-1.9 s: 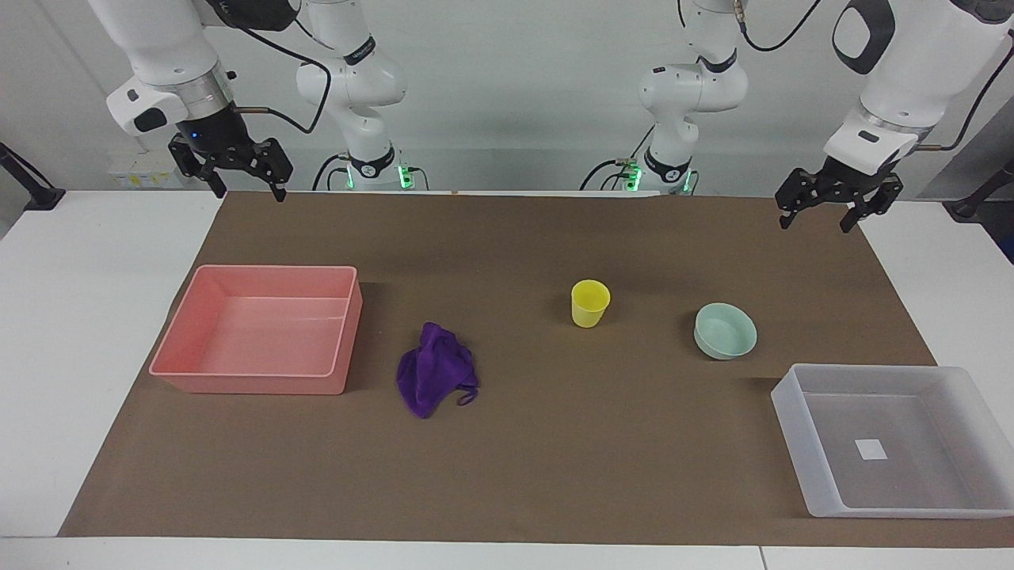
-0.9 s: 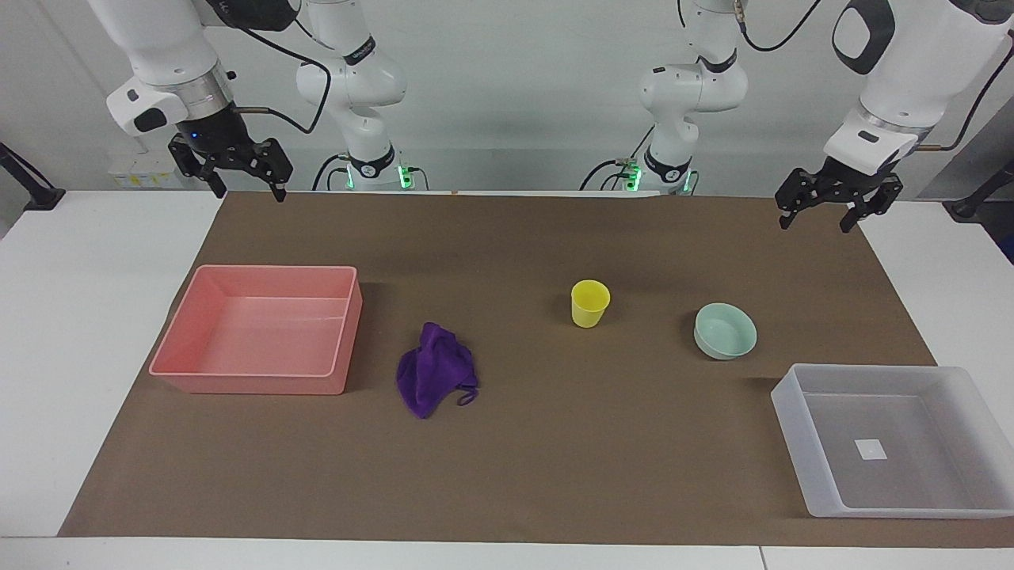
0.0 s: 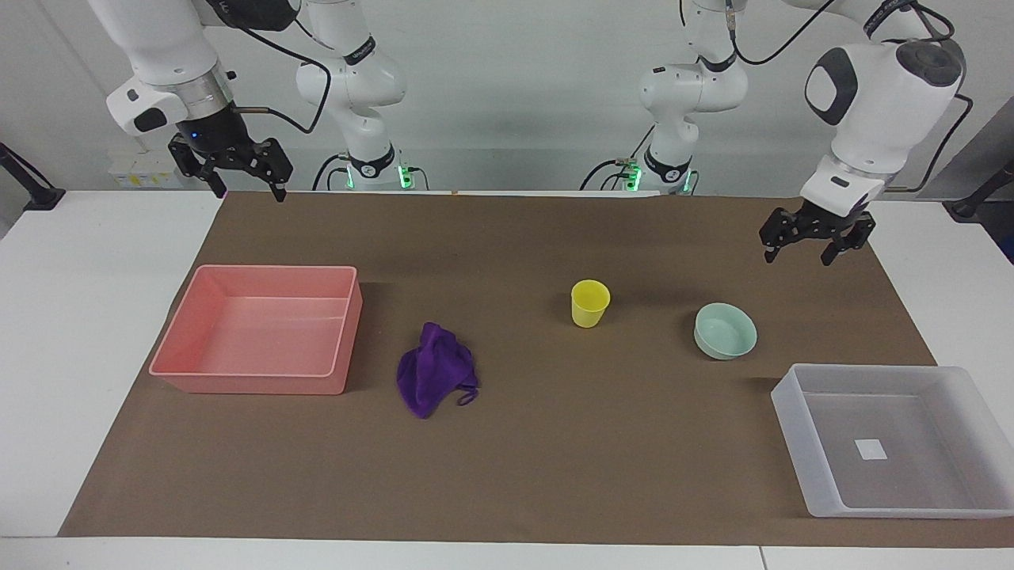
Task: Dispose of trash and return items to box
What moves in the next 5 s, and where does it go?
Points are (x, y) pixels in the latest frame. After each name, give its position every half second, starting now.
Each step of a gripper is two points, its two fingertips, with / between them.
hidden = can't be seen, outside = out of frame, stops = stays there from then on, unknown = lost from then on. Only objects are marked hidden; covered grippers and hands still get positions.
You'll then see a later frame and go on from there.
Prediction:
mint green bowl: (726, 331) (726, 331) (726, 331) (722, 331) (751, 327) (815, 357) (871, 406) (902, 442) (881, 445) stops
purple cloth: (436, 370) (436, 370) (436, 370) (436, 370) (436, 370) (436, 370) (436, 370) (436, 370) (436, 372) (436, 375) (409, 352)
robot's left gripper: (773, 258)/(826, 260) (745, 302)/(791, 300) (728, 325)/(769, 323) (739, 332)/(747, 331) (775, 319)/(776, 319) (847, 343)/(848, 342) (918, 410)/(919, 410) (927, 435)/(928, 435) (900, 437)/(925, 429) (877, 389)/(926, 379) (764, 315)/(813, 313)
robot's right gripper: (222, 193)/(279, 197) (222, 193)/(279, 197) (222, 193)/(279, 197) (222, 193)/(279, 197) (222, 193)/(279, 197) (224, 201)/(281, 204) (297, 277)/(351, 276) (398, 347)/(445, 343) (420, 357)/(463, 351) (426, 357)/(441, 355) (391, 314)/(396, 314)

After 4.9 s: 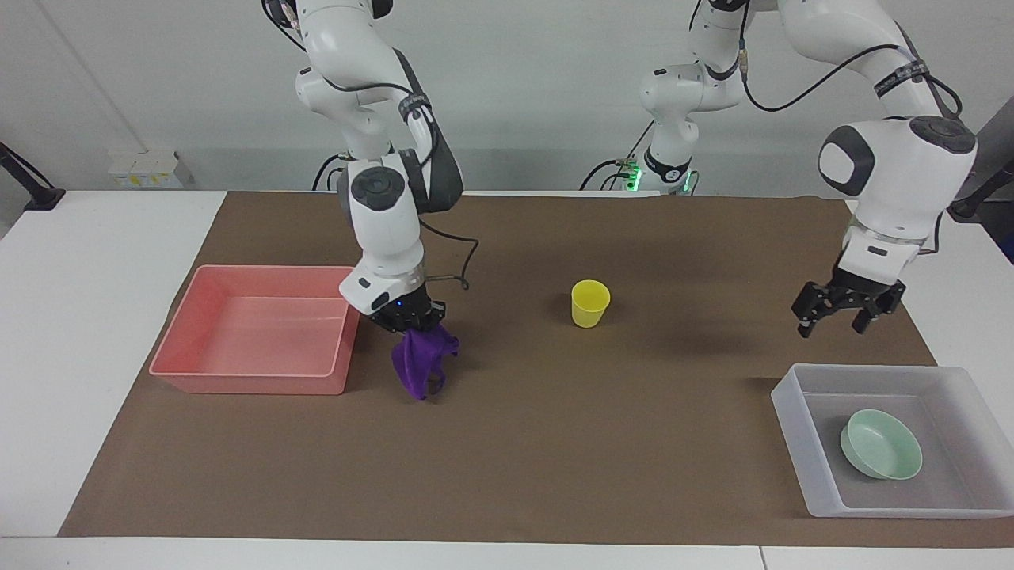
yellow cup: (589, 302) (589, 302) (589, 302) (591, 301) (619, 310) (735, 336) (800, 355) (905, 410) (884, 420) (882, 431) (881, 427)
purple cloth: (423, 359) (323, 306) (263, 315) (280, 328) stops
robot's left gripper: (782, 321)/(831, 318) (657, 299)/(704, 301) (589, 293)/(629, 296) (602, 301)/(613, 302) (630, 308)/(631, 308) (754, 330)/(755, 330) (873, 365)/(874, 365) (926, 401)/(927, 400) (898, 413)/(900, 413) (877, 417)/(908, 408) (826, 363)/(879, 359)
robot's right gripper: (399, 324)/(403, 323) (311, 283)/(316, 283) (250, 292)/(254, 292) (264, 306)/(268, 306) (263, 324)/(280, 323) (235, 316)/(284, 315) (264, 290)/(315, 293) (230, 232)/(286, 236) (221, 205)/(278, 210) stops

